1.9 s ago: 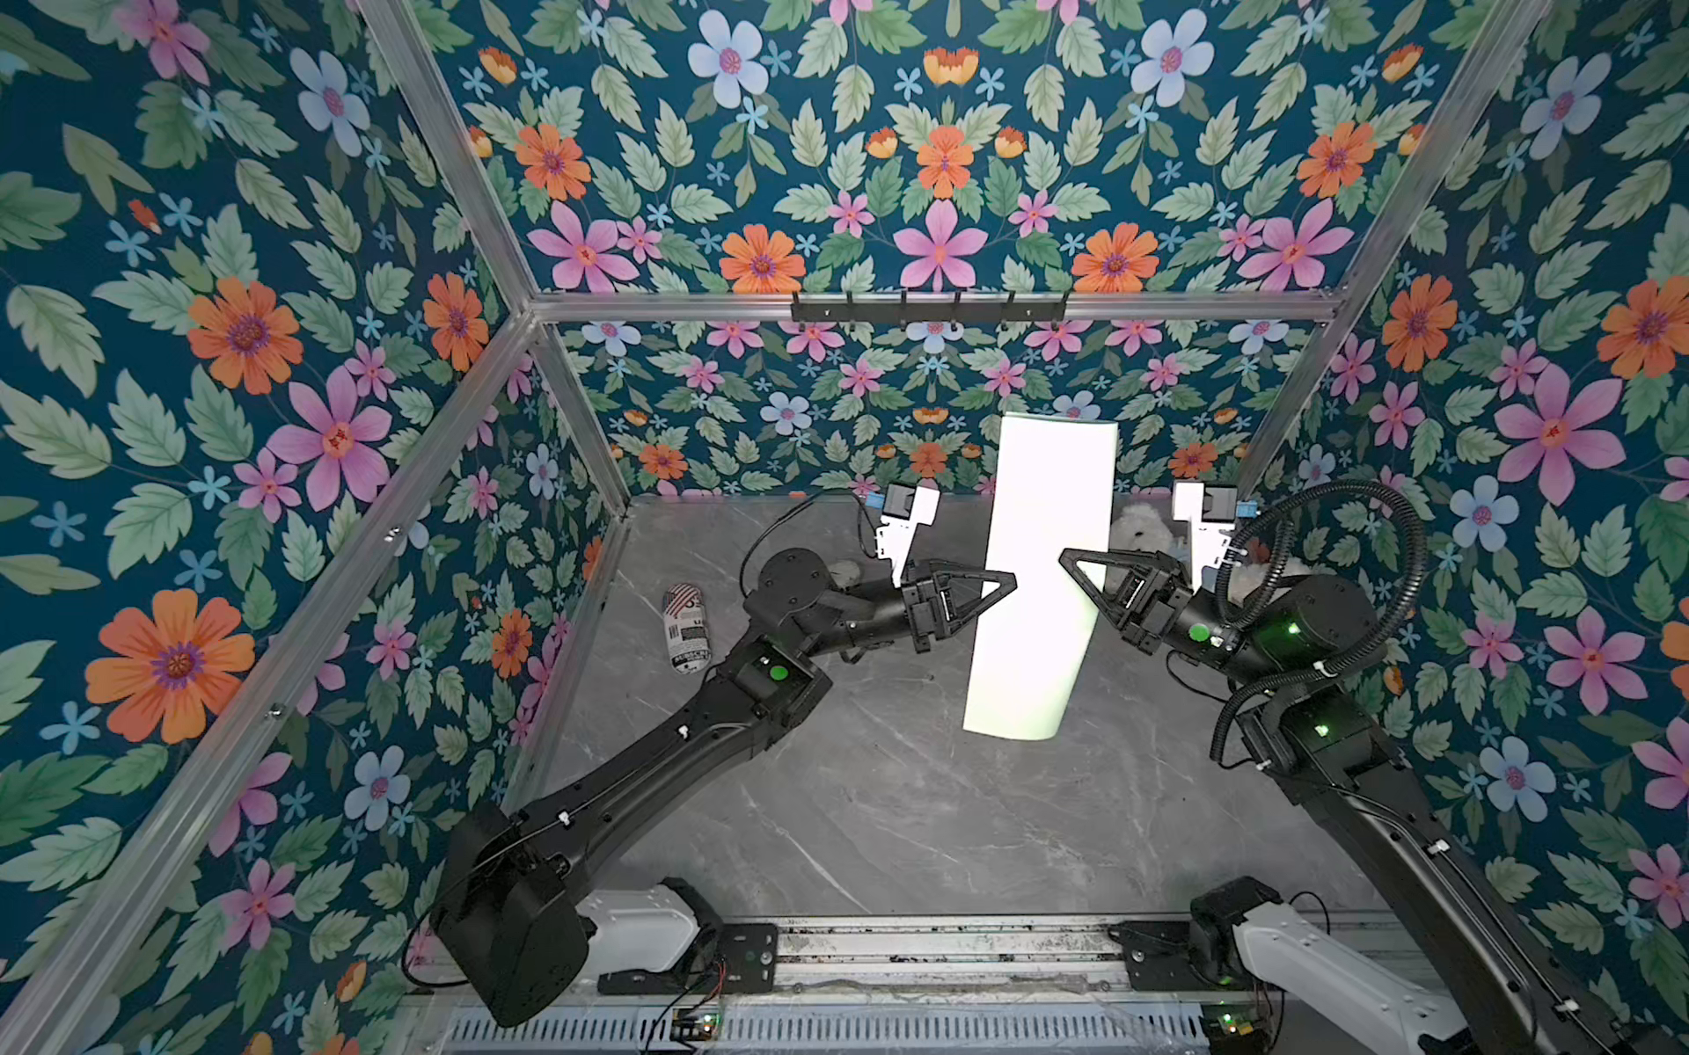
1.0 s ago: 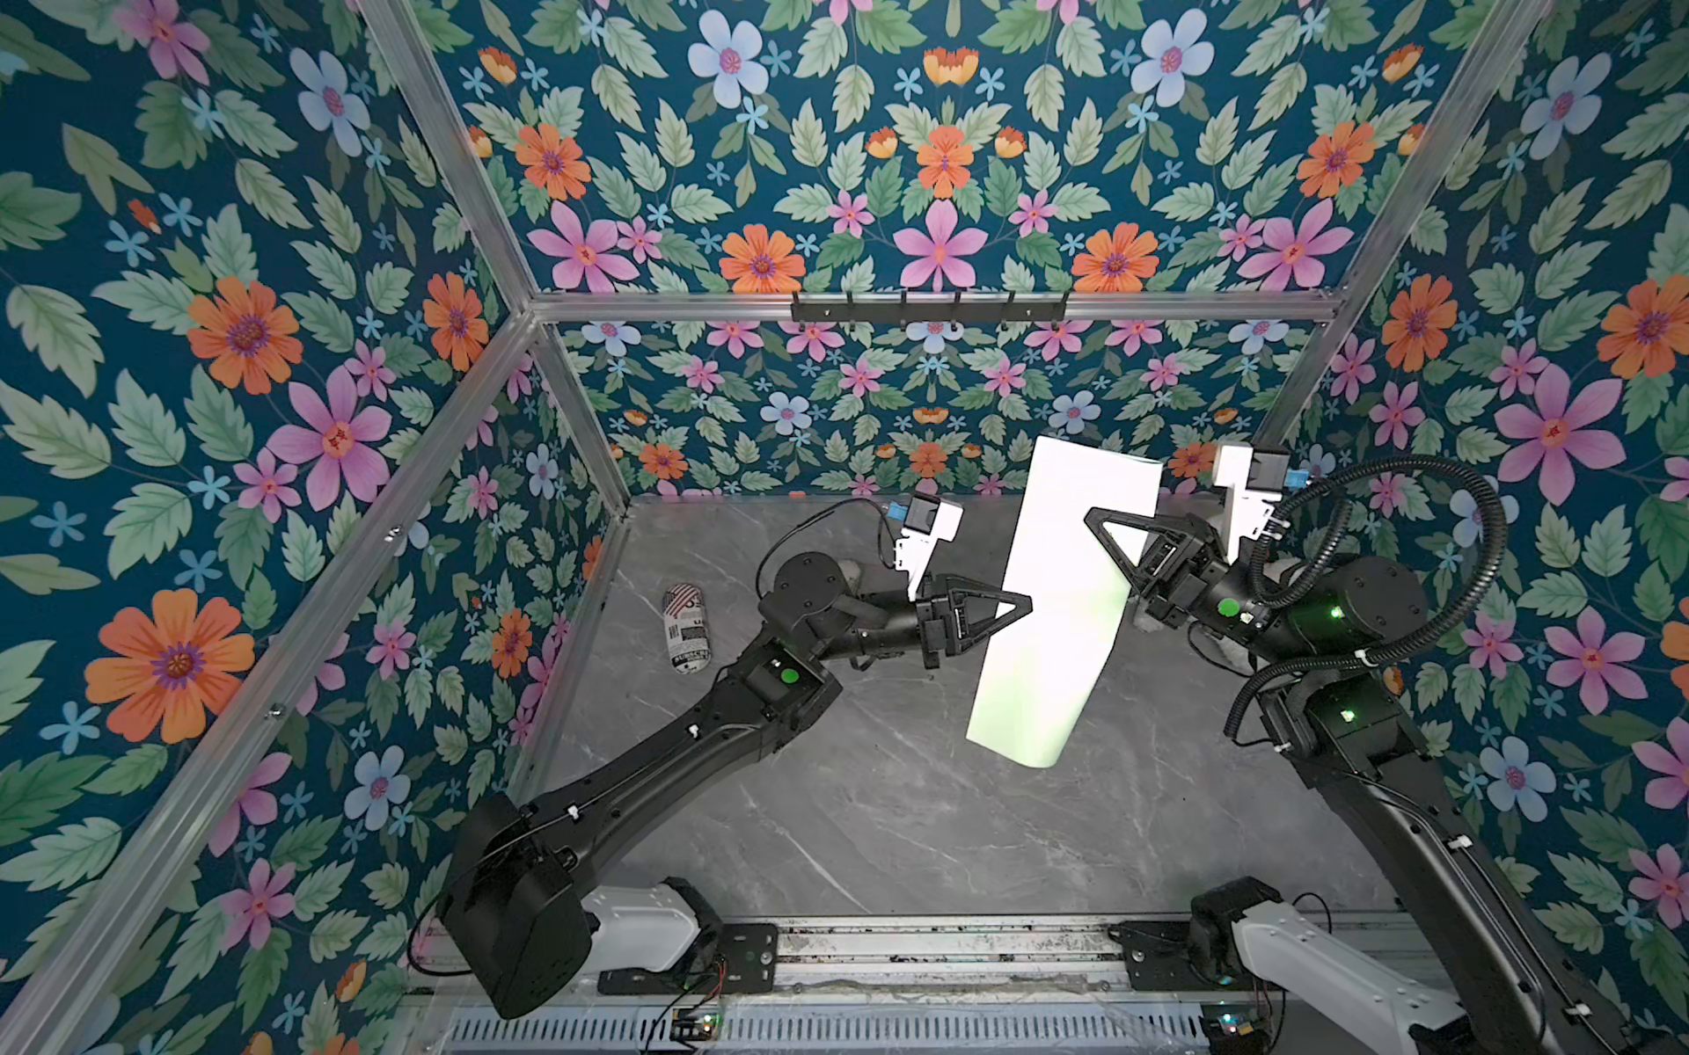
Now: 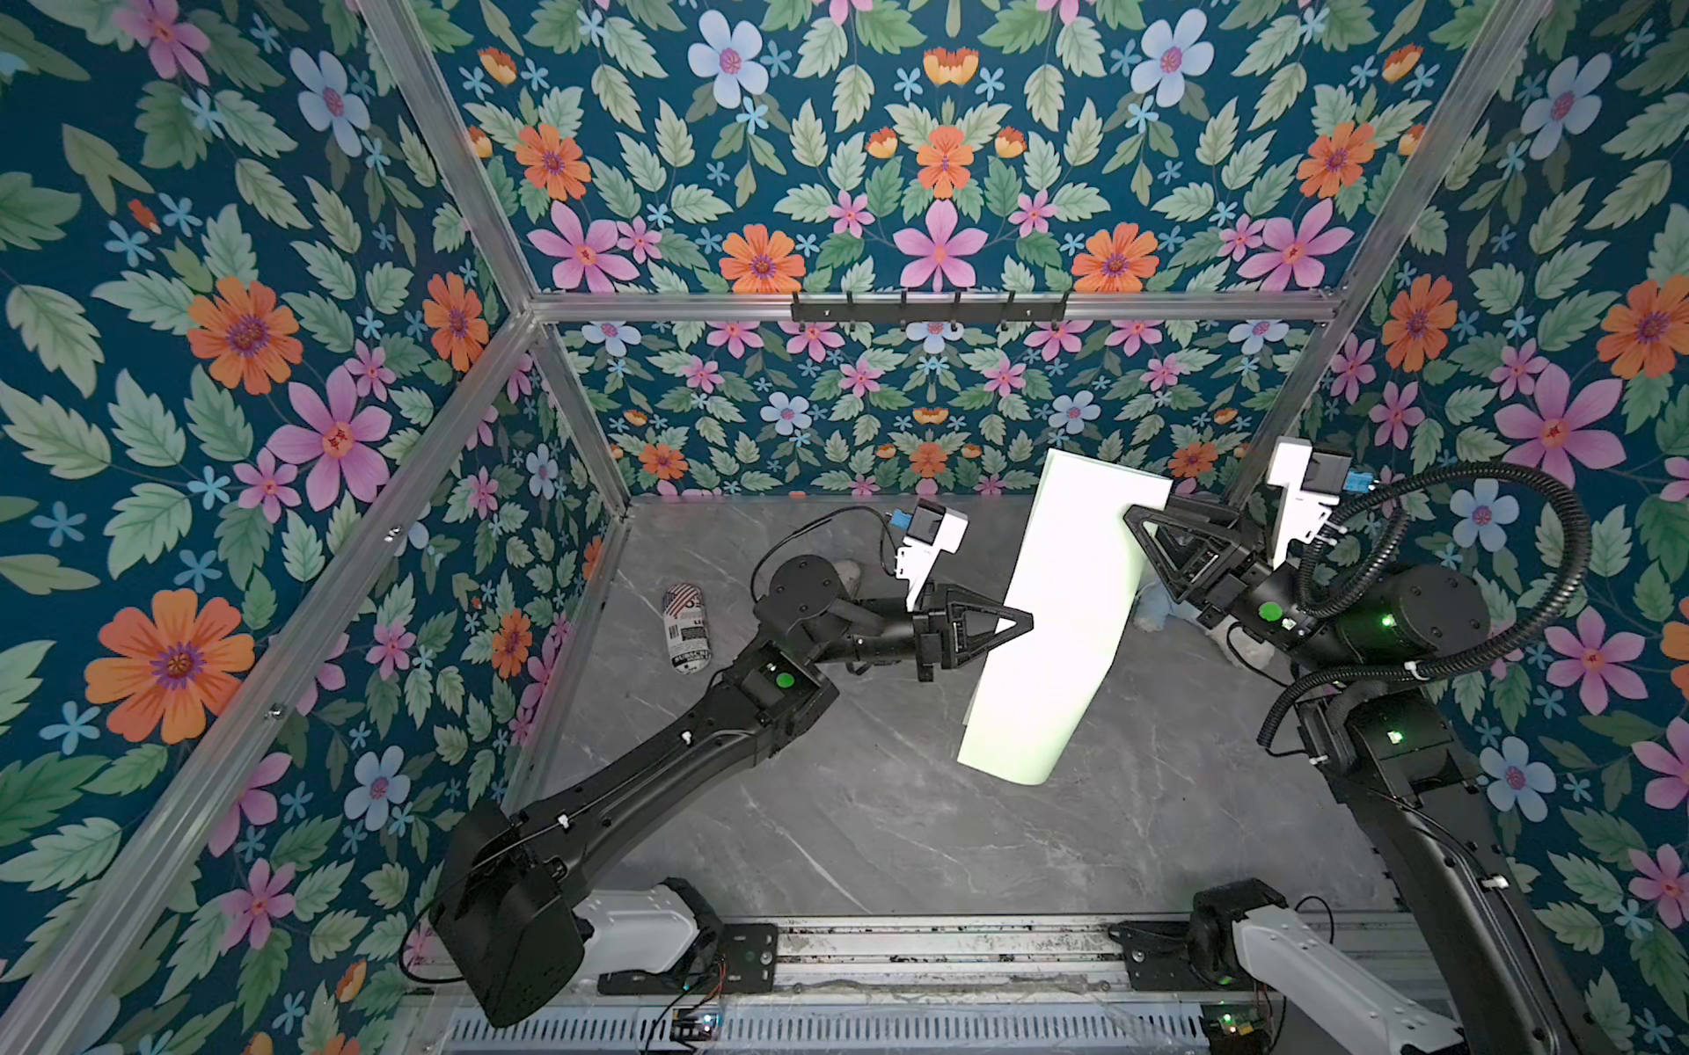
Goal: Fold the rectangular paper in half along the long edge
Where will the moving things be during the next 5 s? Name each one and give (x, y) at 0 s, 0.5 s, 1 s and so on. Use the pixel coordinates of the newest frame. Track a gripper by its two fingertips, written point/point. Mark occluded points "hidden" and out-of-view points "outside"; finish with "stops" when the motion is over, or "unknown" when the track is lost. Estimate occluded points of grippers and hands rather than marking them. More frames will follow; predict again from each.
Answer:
light green paper: (1066, 612) (1070, 617) (1075, 619) (1078, 608) (1078, 599) (1082, 593) (1085, 581) (1072, 583) (1076, 568) (1062, 567) (1059, 565)
robot's left gripper: (1033, 621)/(1033, 622) (1034, 626)/(1034, 627) (1036, 630)/(1036, 631) (1040, 617)/(1040, 618) (1041, 613)/(1041, 614) (1043, 605)/(1043, 606) (1047, 595)/(1047, 596) (1045, 589)/(1045, 589) (1044, 580)/(1044, 581) (1039, 570)/(1039, 571) (1037, 559)/(1037, 560)
robot's right gripper: (1132, 508)/(1139, 493) (1146, 509)/(1146, 508) (1153, 510)/(1153, 508) (1137, 548)/(1136, 537) (1141, 564)/(1137, 547) (1140, 582)/(1133, 566) (1135, 599)/(1127, 582) (1127, 603)/(1119, 586) (1105, 615)/(1105, 614) (1099, 626)/(1094, 613) (1092, 638)/(1091, 633)

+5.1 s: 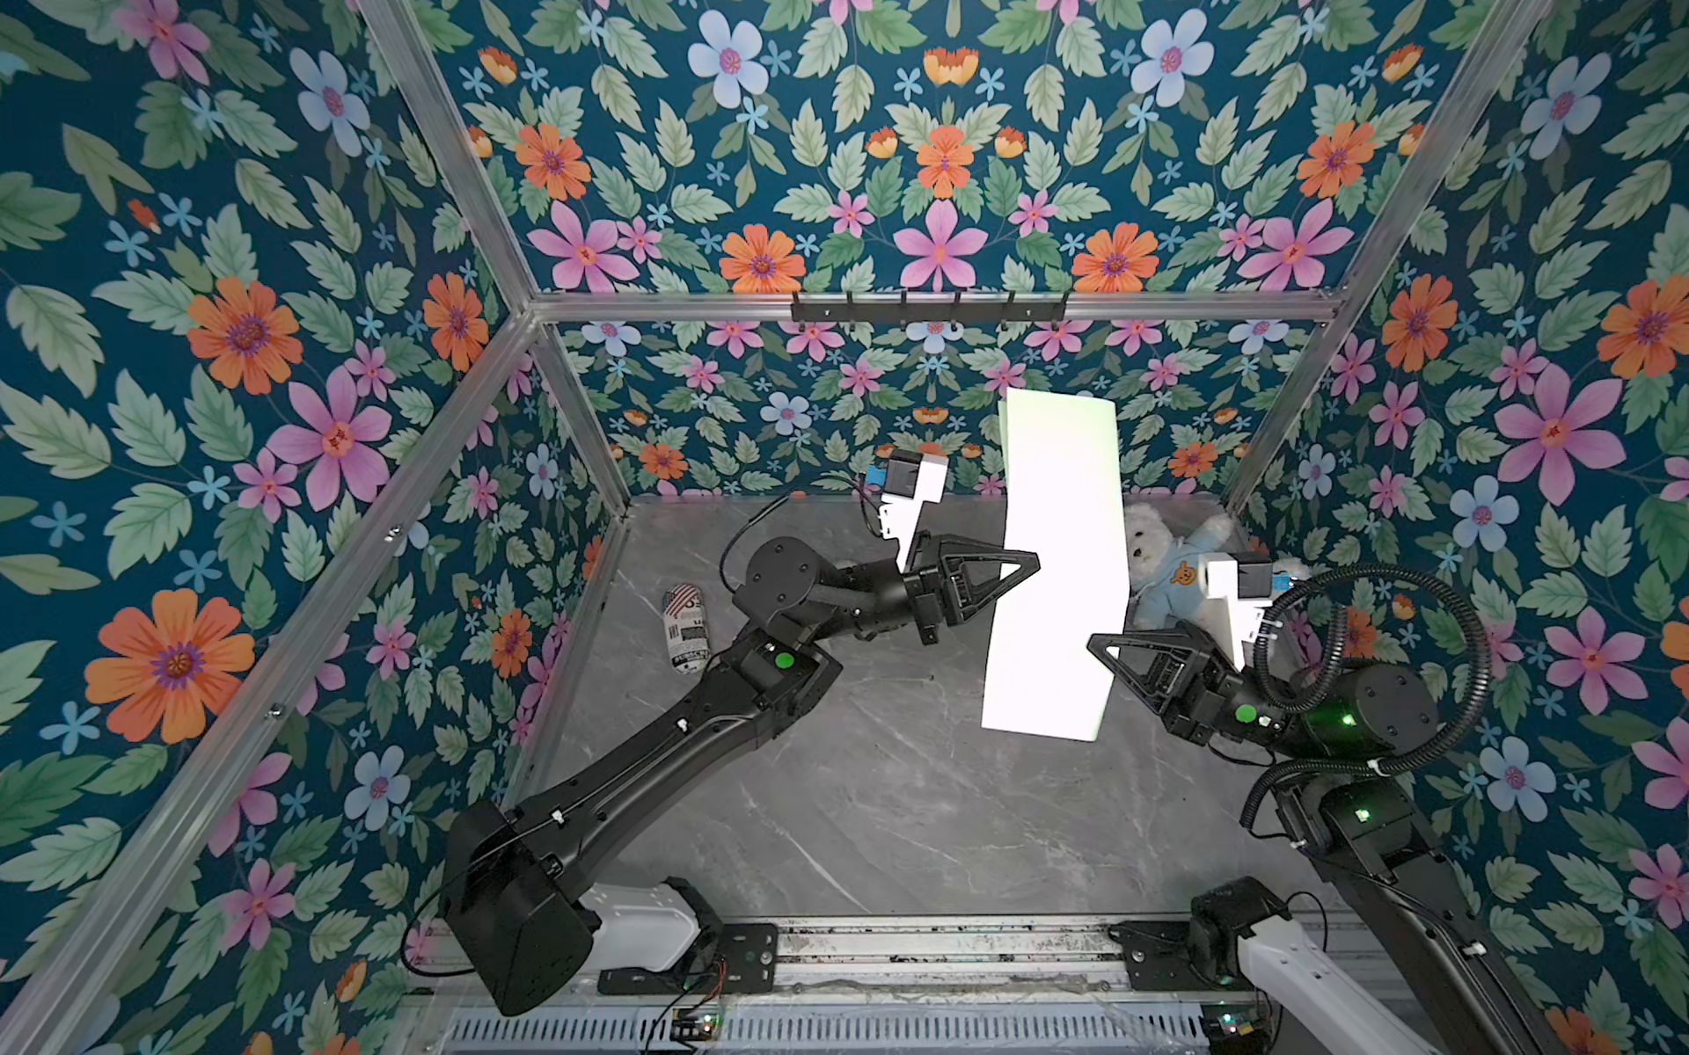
light green paper: (1058, 564) (1056, 558) (1056, 544) (1060, 534) (1035, 495) (972, 607) (957, 671) (958, 693) (963, 712) stops
robot's left gripper: (1037, 559)/(1037, 560) (1035, 555)/(1035, 555) (1036, 546)/(1036, 547) (1037, 535)/(1037, 536) (1006, 479)/(1008, 480) (921, 614)/(922, 614) (948, 664)/(949, 664) (937, 686)/(938, 686) (874, 673)/(923, 672) (725, 620)/(794, 621) (662, 655)/(729, 643)
robot's right gripper: (1090, 638)/(1090, 636) (1083, 655)/(1081, 649) (1075, 675)/(1072, 667) (1074, 682)/(1074, 682) (1116, 607)/(1133, 607) (1139, 622)/(1164, 631) (1123, 653)/(1149, 663) (1131, 668)/(1160, 680) (1135, 654)/(1203, 688) (1161, 660)/(1234, 684) (1182, 657)/(1253, 684)

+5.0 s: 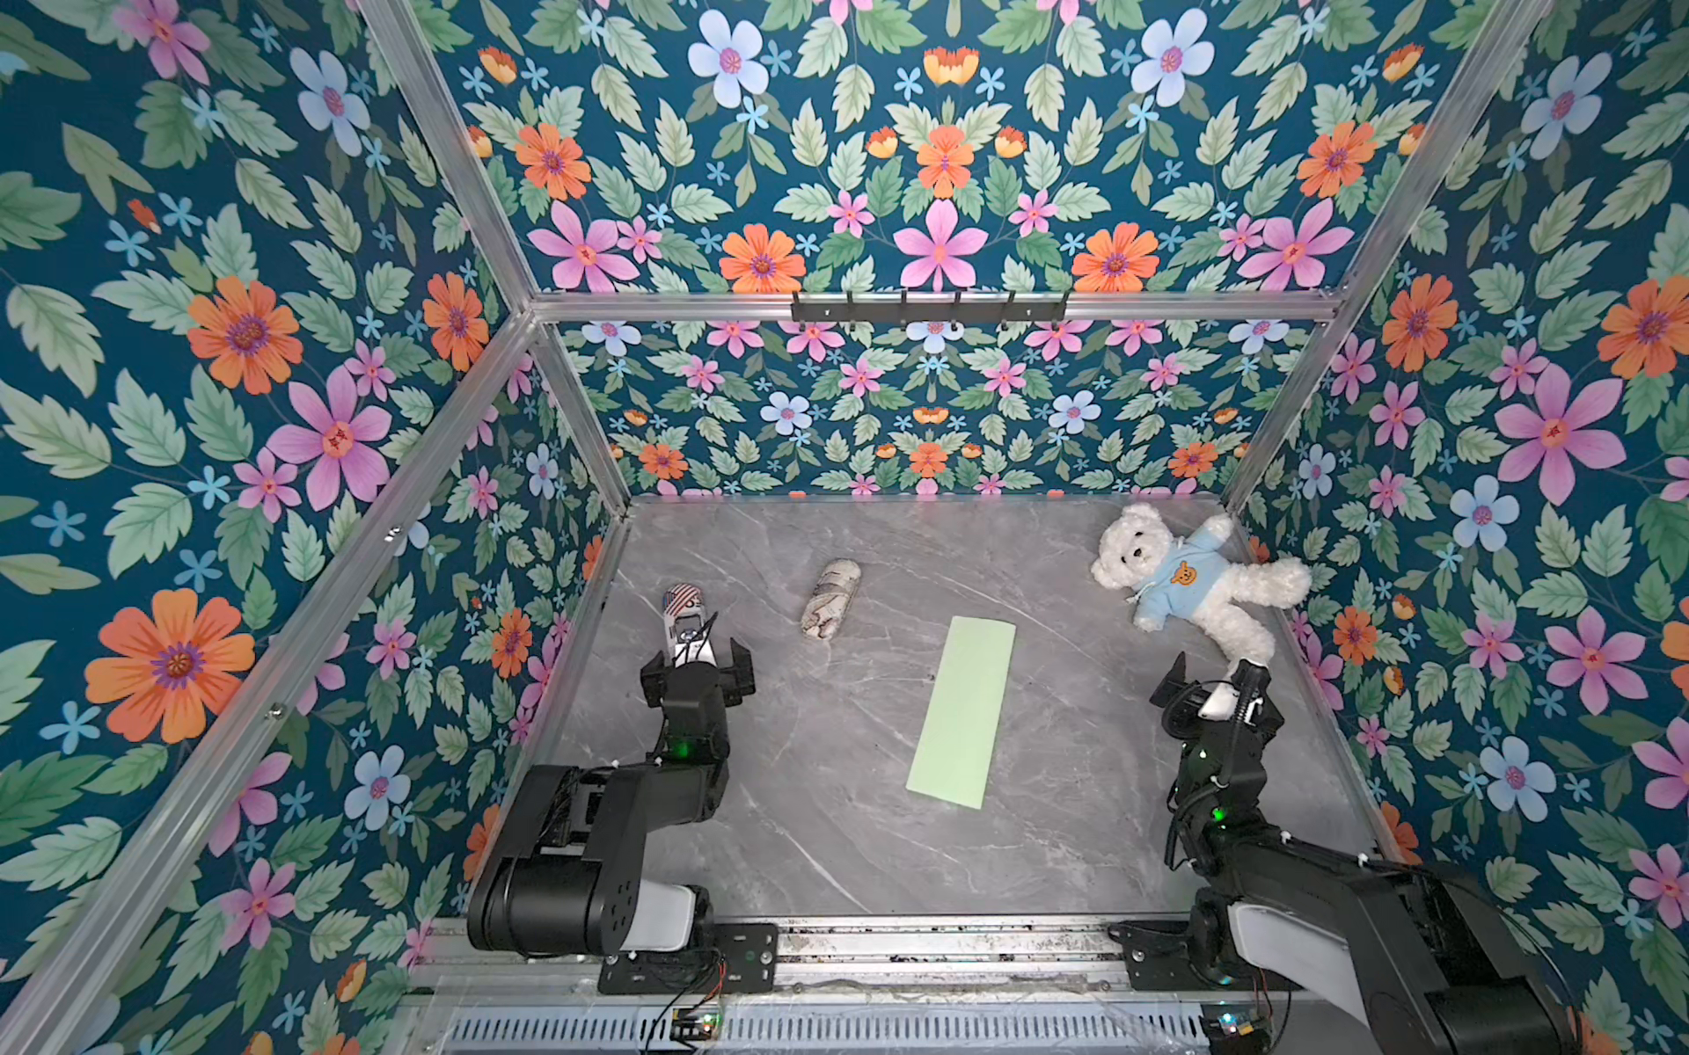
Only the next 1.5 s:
robot's right gripper: (1182, 657)/(1253, 684) (1183, 658)/(1254, 683) (1174, 637)/(1241, 660) (1165, 639)/(1231, 657)

